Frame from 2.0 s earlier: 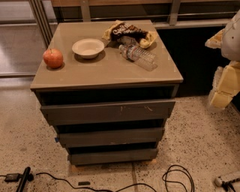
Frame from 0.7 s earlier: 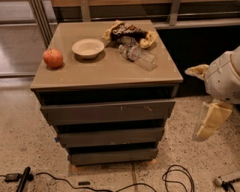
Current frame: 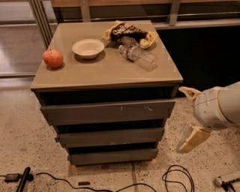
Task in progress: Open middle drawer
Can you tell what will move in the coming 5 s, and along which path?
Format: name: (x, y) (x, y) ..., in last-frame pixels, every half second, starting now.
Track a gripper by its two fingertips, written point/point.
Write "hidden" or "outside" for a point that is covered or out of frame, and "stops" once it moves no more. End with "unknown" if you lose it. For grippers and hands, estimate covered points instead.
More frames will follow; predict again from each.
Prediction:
robot gripper: (179, 88)/(180, 151) (177, 89)/(174, 149) (172, 93)/(167, 151) (167, 100)/(159, 155) (159, 109)/(152, 161) (151, 119)/(145, 166) (141, 124)/(137, 170) (141, 122)/(136, 167) (143, 122)/(137, 166) (147, 123)/(141, 164) (151, 124)/(144, 163)

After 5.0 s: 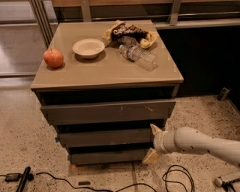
robot gripper: (151, 124)/(144, 163) (149, 124)/(143, 161) (145, 124)/(141, 160) (143, 123)/(139, 159) (140, 122)/(137, 157) (138, 123)/(134, 153) (136, 126)/(133, 144) (135, 129)/(133, 138) (134, 131)/(133, 139) (133, 134)/(133, 139) (137, 148)/(136, 151)

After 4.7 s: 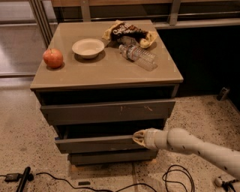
robot gripper: (133, 135)/(133, 138) (139, 154)/(138, 158) (140, 154)/(139, 157) (140, 143)/(139, 153) (144, 133)/(139, 161) (145, 125)/(139, 164) (143, 122)/(139, 160) (140, 121)/(138, 156) (138, 121)/(137, 154) (137, 122)/(137, 157) (135, 125)/(135, 155)

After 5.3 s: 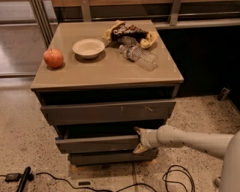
gray wooden drawer: (111, 138) (111, 138) (111, 139) (111, 140) (110, 141) stops
robot gripper: (134, 128)/(134, 152) (134, 133)/(133, 146) (134, 135)/(133, 146) (134, 136)/(133, 148) (134, 139)/(134, 149) (135, 141)/(134, 151) (135, 142)/(134, 152) (134, 140)/(134, 156) (135, 132)/(136, 167) (136, 130)/(137, 167) (134, 137)/(135, 159)

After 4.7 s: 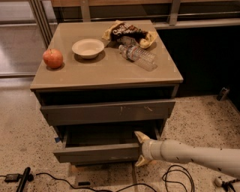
robot gripper: (135, 132)/(136, 165) (134, 140)/(134, 156) (134, 143)/(133, 153) (134, 145)/(133, 154) (134, 147)/(133, 156) (133, 147)/(133, 161) (133, 147)/(134, 167) (134, 134)/(138, 172) (136, 126)/(142, 167) (135, 127)/(141, 167) (135, 129)/(141, 168)

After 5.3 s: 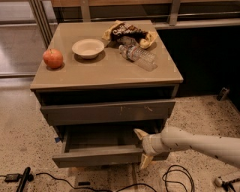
gray wooden drawer: (110, 145) (110, 145) (110, 145) (110, 146) (110, 146) (111, 147) (110, 148) stops
robot gripper: (134, 129)/(141, 169) (135, 130)/(142, 169) (136, 132)/(142, 171) (136, 136)/(142, 172) (136, 142)/(140, 168) (136, 147)/(138, 164) (136, 152)/(137, 165) (137, 153)/(137, 166) (137, 154)/(138, 167) stops

